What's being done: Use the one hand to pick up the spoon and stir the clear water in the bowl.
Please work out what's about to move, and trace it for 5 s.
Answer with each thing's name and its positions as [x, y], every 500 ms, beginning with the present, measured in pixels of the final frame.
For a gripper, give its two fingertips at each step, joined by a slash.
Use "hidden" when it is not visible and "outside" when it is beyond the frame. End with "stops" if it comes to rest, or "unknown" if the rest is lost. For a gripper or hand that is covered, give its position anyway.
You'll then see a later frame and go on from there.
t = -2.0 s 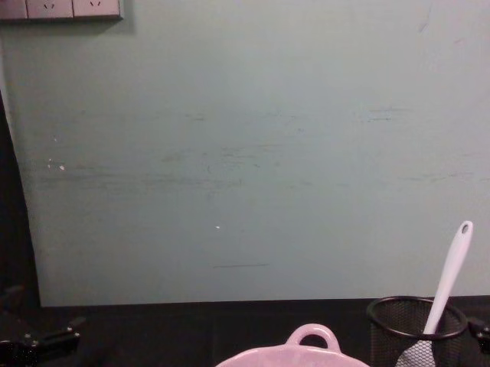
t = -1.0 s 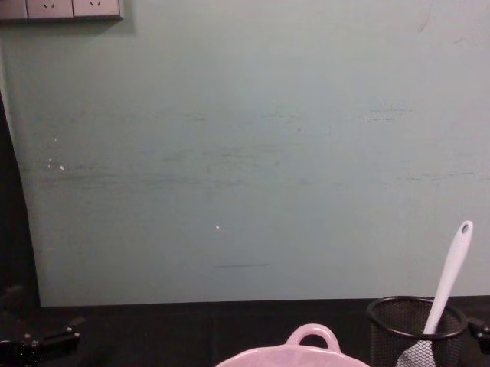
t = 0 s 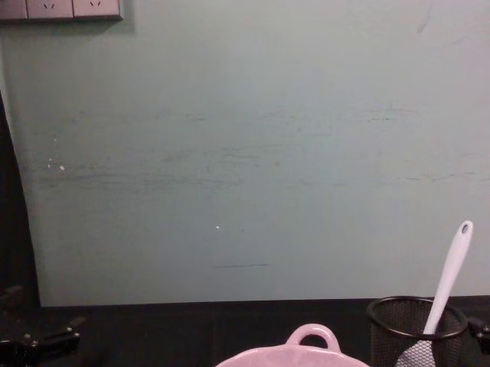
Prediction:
white silicone spatula: [433, 316] [433, 316] [433, 316] [433, 316] [433, 316] [433, 316] [433, 316] [433, 316] [433, 313] [426, 255] [421, 205]
robot's right gripper: [476, 325]/outside [476, 325]/outside [476, 325]/outside [482, 327]/outside outside [467, 245]/outside [433, 234]/[463, 266] [432, 239]/[451, 260] [445, 248]/[451, 253] [437, 210]/[443, 211] [420, 132]/[426, 131]

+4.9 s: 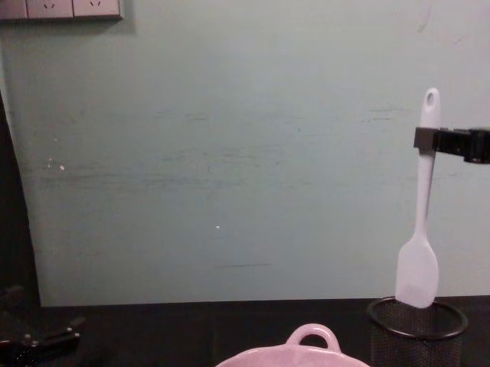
white silicone spatula: [421, 205] [421, 203] [413, 202] [340, 206] [273, 257] [256, 305] [284, 316] [314, 321] [266, 318] [291, 310] [321, 313]
robot's right gripper: [421, 136]/[427, 135] [420, 134]/[426, 133] [420, 135]/[426, 135] [322, 128]/[328, 127] [260, 198]/[267, 195] [247, 238]/[254, 236] [282, 245]/[288, 242] [298, 256]/[305, 252] [240, 252]/[247, 248] [284, 244]/[291, 241] [316, 245]/[323, 242]

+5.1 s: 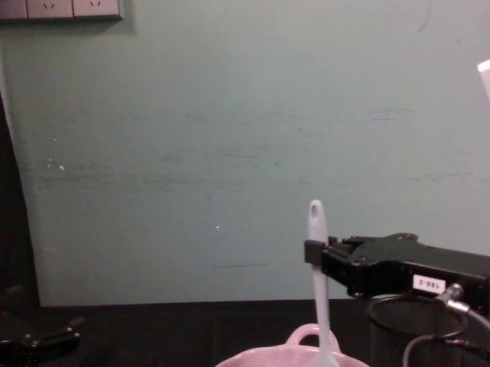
white silicone spatula: [322, 315] [260, 327] [257, 313] [312, 305] [299, 321] [266, 319] [292, 308] [337, 303] [263, 328] [250, 312] [306, 300]
robot's right gripper: [309, 250]/[316, 246] [244, 258]/[252, 253] [249, 244]/[256, 242] [310, 238]/[317, 235] [274, 259]/[281, 254] [229, 255]/[237, 251] [279, 244]/[287, 241] [327, 239]/[334, 236] [251, 260]/[258, 256] [239, 244]/[247, 241] [314, 225]/[321, 222]

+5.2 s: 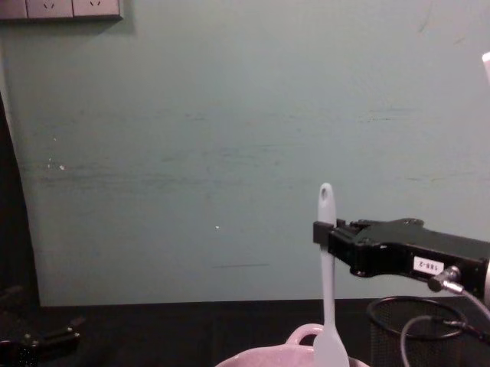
white silicone spatula: [329, 295] [277, 318] [239, 301] [256, 312] [273, 322] [251, 317] [269, 302] [282, 297] [262, 300] [243, 302] [303, 225]
robot's right gripper: [319, 231]/[326, 228] [251, 256]/[258, 251] [228, 234]/[236, 231] [292, 230]/[300, 227] [291, 249]/[298, 245] [225, 251]/[234, 246] [252, 233]/[260, 231] [314, 232]/[321, 230] [271, 247]/[279, 243] [225, 243]/[233, 239] [284, 136]/[291, 134]

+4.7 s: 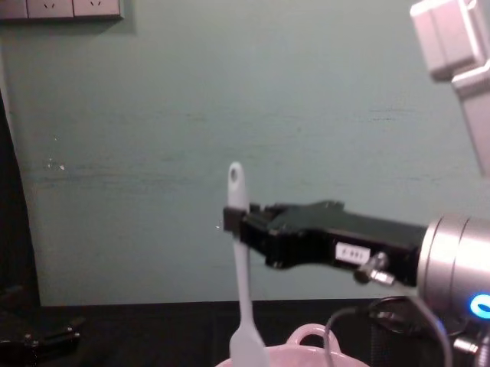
white silicone spatula: [244, 286] [343, 185] [408, 168] [424, 231] [421, 284] [422, 307] [428, 312] [434, 316] [437, 319] stops
robot's right gripper: [231, 215]/[240, 211] [335, 91]/[342, 90] [422, 86]/[428, 87] [431, 163]/[436, 164] [422, 227]/[427, 228] [427, 246]/[432, 248] [435, 261]/[450, 266] [437, 277]/[469, 288] [466, 279]/outside outside [482, 324]/outside

